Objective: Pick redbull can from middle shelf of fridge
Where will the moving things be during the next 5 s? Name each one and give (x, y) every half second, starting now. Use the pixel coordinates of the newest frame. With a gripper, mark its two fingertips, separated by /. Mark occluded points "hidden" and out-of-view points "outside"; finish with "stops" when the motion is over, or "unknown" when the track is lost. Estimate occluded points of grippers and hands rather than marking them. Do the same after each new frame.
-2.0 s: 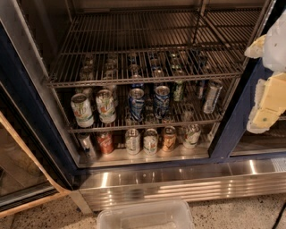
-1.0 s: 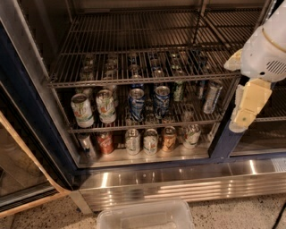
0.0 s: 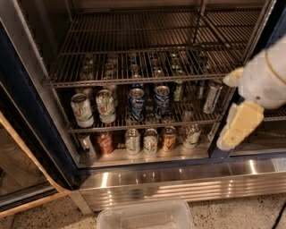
yellow two-finger gripper: (221, 148)/(223, 81) (205, 162)/(219, 95) (202, 160)/(218, 94) (195, 159)/(217, 98) (189, 153)/(218, 98) (186, 146)/(220, 96) (185, 146)/(219, 96) (183, 143)/(223, 97) (180, 140)/(225, 101) (178, 139)/(223, 102) (175, 134)/(220, 99)

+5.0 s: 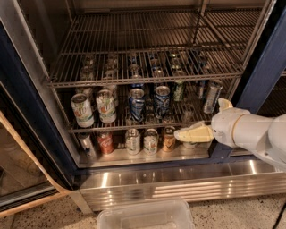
yellow two-finger gripper: (175, 134)/(220, 99) (173, 126)/(215, 98) (174, 117)/(206, 99) (174, 116)/(203, 103) (168, 122)/(210, 104) (172, 119)/(205, 105) (175, 117)/(201, 106) (177, 116)/(203, 107) (180, 115)/(206, 108) (183, 115)/(211, 109) (186, 112)/(214, 108)

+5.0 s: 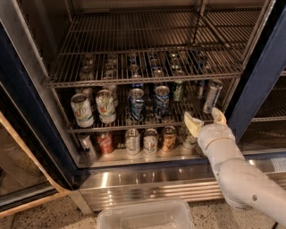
yellow two-finger gripper: (186, 112)/(214, 108) (187, 110)/(215, 106) (188, 108)/(216, 105) (189, 108)/(217, 105) (189, 106)/(215, 104) (191, 105)/(216, 103) (193, 104)/(218, 103) (194, 104)/(219, 104) (196, 102)/(221, 103) (197, 101)/(222, 101) (197, 99)/(222, 100)

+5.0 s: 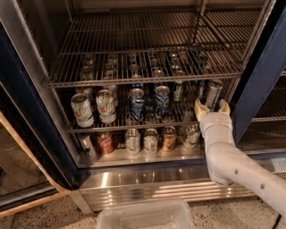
yellow two-finger gripper: (197, 99)/(222, 100) (195, 95)/(221, 96) (194, 96)/(221, 96) (196, 94)/(222, 95) (197, 93)/(223, 95) (197, 92)/(223, 94) (198, 90)/(223, 93) (200, 89)/(223, 93) (202, 88)/(222, 93) stops

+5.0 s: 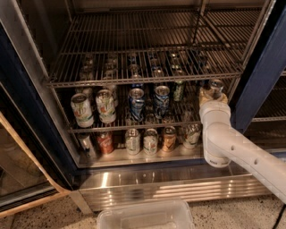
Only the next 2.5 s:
Red Bull can: (213, 96) (209, 96) (208, 96) (206, 103) (203, 108) (202, 111)
yellow two-finger gripper: (202, 88)/(223, 93) (199, 90)/(219, 94) (198, 91)/(218, 94) (196, 99)/(217, 101) (192, 105)/(215, 107) (189, 108)/(214, 111)

